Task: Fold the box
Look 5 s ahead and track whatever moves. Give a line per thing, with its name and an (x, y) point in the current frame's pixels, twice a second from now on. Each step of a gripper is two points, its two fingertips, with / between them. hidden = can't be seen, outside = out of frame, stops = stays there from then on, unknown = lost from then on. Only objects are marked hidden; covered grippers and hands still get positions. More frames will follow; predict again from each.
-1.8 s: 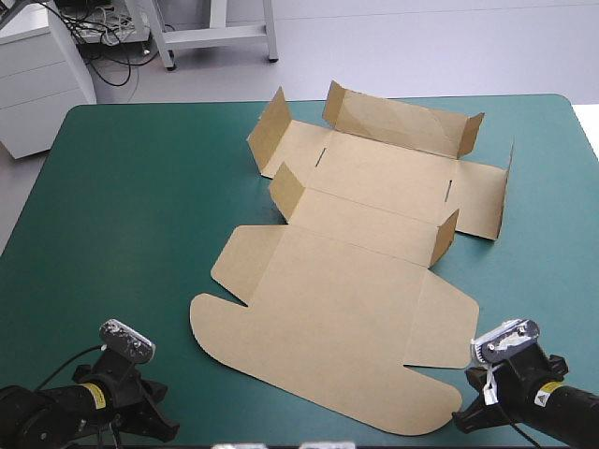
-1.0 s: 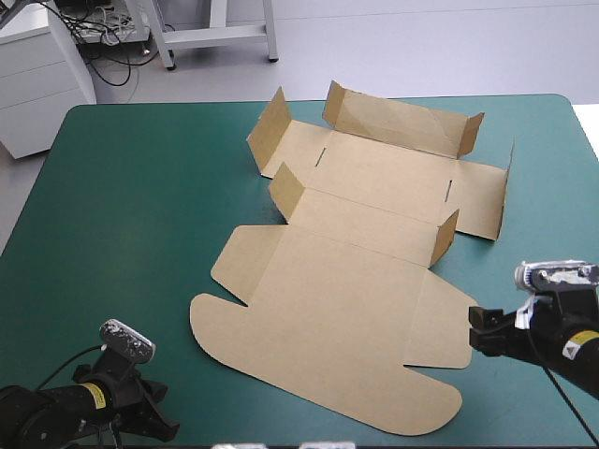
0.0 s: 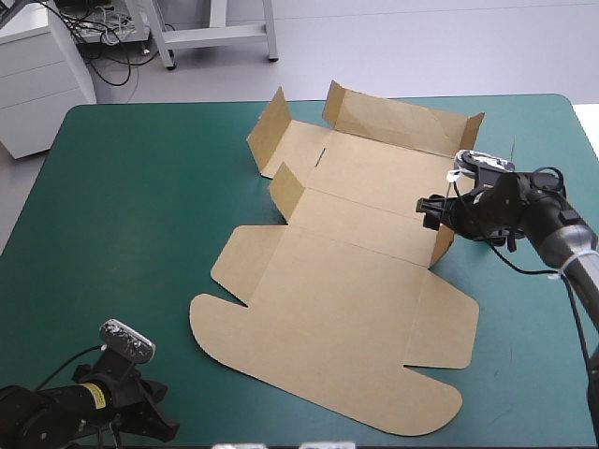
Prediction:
brown cardboard box: (357, 256) (357, 256) (362, 258) (378, 245) (394, 234) (372, 248) (332, 261) (321, 269) (325, 283) (327, 288) (327, 288)
left gripper: (166, 388)/(176, 427) (166, 388)/(176, 427) (166, 388)/(176, 427) (166, 388)/(176, 427) (166, 388)/(176, 427) (166, 388)/(176, 427) (156, 371)/(165, 418) (133, 331)/(139, 397) (131, 333)/(137, 397) (131, 326)/(137, 391) (128, 319)/(136, 383)
right gripper: (424, 225)/(431, 203) (419, 225)/(424, 203) (440, 233)/(444, 228) (442, 194)/(445, 190) (441, 157)/(444, 154) (390, 159)/(393, 156) (338, 162)/(340, 159) (319, 172)/(319, 166) (319, 193)/(320, 181) (343, 209)/(350, 181) (370, 204)/(384, 166)

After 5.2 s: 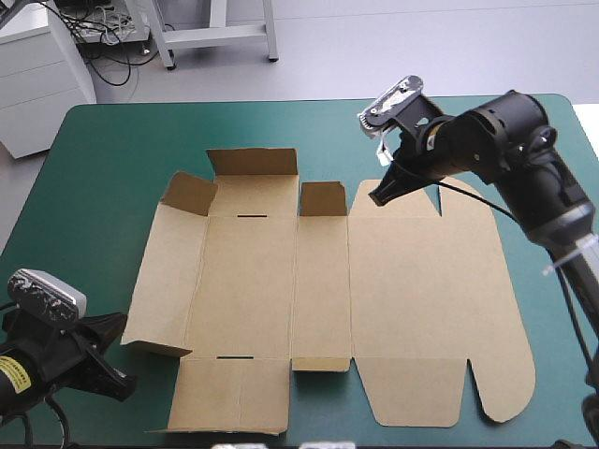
left gripper: (125, 317)/(135, 382) (130, 288)/(145, 346) (163, 234)/(183, 274) (198, 210)/(209, 239) (183, 192)/(193, 210) (119, 181)/(128, 189) (138, 246)/(146, 256) (153, 293)/(162, 296) (164, 296)/(171, 296) (169, 294)/(175, 295) (174, 292)/(179, 294)
right gripper: (376, 199)/(393, 160) (448, 281)/(470, 236) (502, 360)/(529, 307) (514, 382)/(541, 325) (513, 384)/(539, 326) (513, 384)/(539, 326) (513, 385)/(539, 327) (513, 385)/(539, 327) (513, 385)/(539, 327) (512, 386)/(537, 328) (511, 387)/(534, 329)

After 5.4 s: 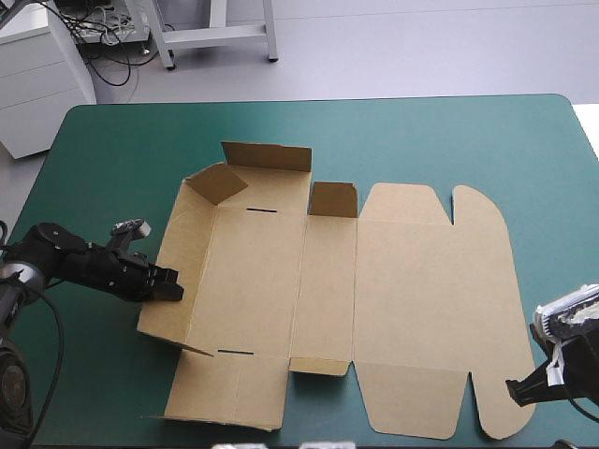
brown cardboard box: (332, 290) (320, 270) (311, 255) (317, 265) (331, 278) (319, 294) (316, 314) stops
left gripper: (178, 290)/(183, 294) (190, 216)/(193, 219) (205, 155)/(207, 158) (237, 157)/(238, 160) (270, 167)/(271, 171) (263, 187)/(263, 190) (271, 203)/(271, 207) (278, 202)/(278, 206) stops
right gripper: (510, 388)/(533, 329) (510, 388)/(533, 329) (510, 388)/(533, 329) (510, 388)/(533, 329) (510, 388)/(533, 329) (510, 388)/(533, 329) (508, 383)/(531, 325) (504, 367)/(526, 307) (507, 284)/(527, 236) (499, 220)/(515, 183) (476, 179)/(488, 150)

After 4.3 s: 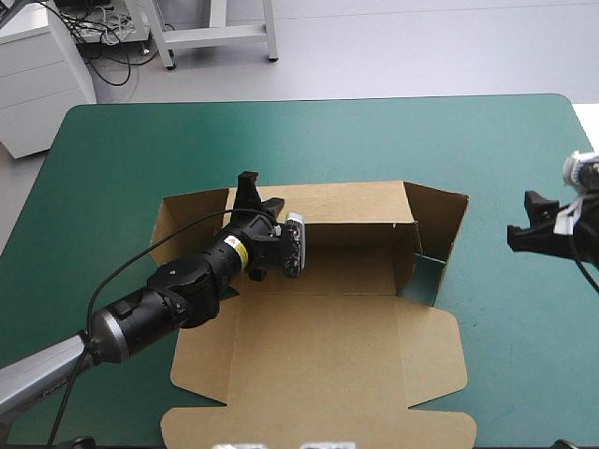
left gripper: (278, 201)/(278, 205) (278, 201)/(278, 205) (278, 201)/(278, 205) (278, 201)/(278, 205) (278, 201)/(278, 205) (278, 201)/(278, 205) (278, 201)/(278, 205) (278, 201)/(278, 205) (278, 201)/(278, 205) (276, 201)/(276, 205) (278, 203)/(281, 223)
right gripper: (509, 239)/(527, 197) (486, 197)/(500, 165) (464, 157)/(474, 133) (452, 165)/(461, 147) (441, 172)/(447, 161) (428, 198)/(431, 191) (420, 226)/(423, 218) (409, 249)/(411, 244) (392, 258)/(395, 252) (390, 260)/(395, 241) (389, 253)/(397, 228)

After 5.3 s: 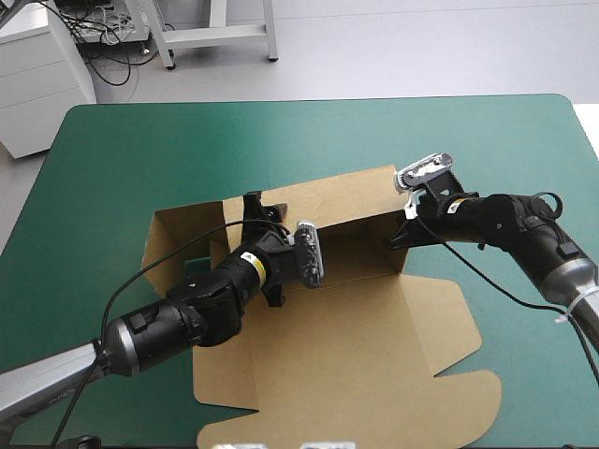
brown cardboard box: (322, 304) (348, 291) (349, 291) (348, 292) (349, 296) (350, 308) (349, 302) (347, 292) (346, 286) stops
left gripper: (284, 206)/(288, 243) (325, 220)/(329, 275) (254, 204)/(265, 263) (182, 187)/(198, 250) (129, 187)/(150, 251) (114, 218)/(138, 279) (105, 231)/(131, 290) (105, 230)/(133, 286) stops
right gripper: (387, 243)/(398, 222) (398, 229)/(410, 214) (398, 227)/(410, 214) (398, 226)/(411, 214) (398, 226)/(411, 214) (398, 227)/(412, 215) (396, 210)/(409, 201) (391, 212)/(401, 203) (387, 208)/(392, 200) (392, 179)/(396, 173) (394, 191)/(405, 186)

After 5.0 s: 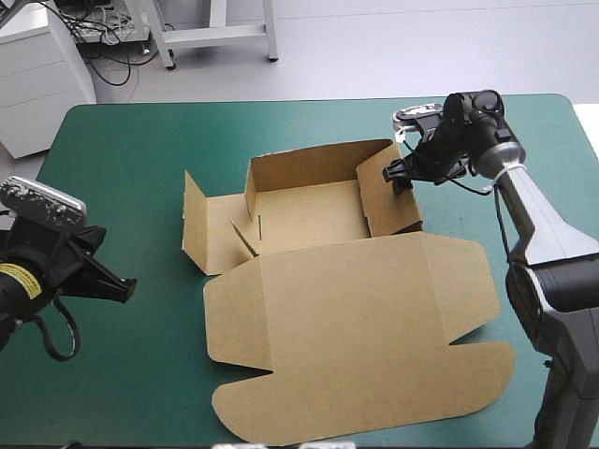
brown cardboard box: (343, 283) (355, 283) (367, 283) (396, 266) (416, 244) (426, 253) (428, 252) (428, 251) (412, 249) (408, 247) (407, 245)
left gripper: (106, 230)/(135, 283) (107, 231)/(136, 281) (107, 231)/(137, 280) (107, 232)/(137, 279) (107, 233)/(139, 278) (125, 230)/(155, 270) (148, 245)/(163, 276) (166, 252)/(167, 269) (177, 228)/(177, 234) (217, 221)/(217, 226) (237, 216)/(237, 222)
right gripper: (394, 192)/(406, 187) (399, 182)/(409, 178) (403, 173)/(411, 169) (431, 148)/(438, 143) (482, 134)/(491, 124) (503, 157)/(513, 132) (508, 158)/(519, 129) (512, 157)/(523, 127) (506, 154)/(511, 125) (503, 152)/(508, 123) (502, 147)/(505, 123)

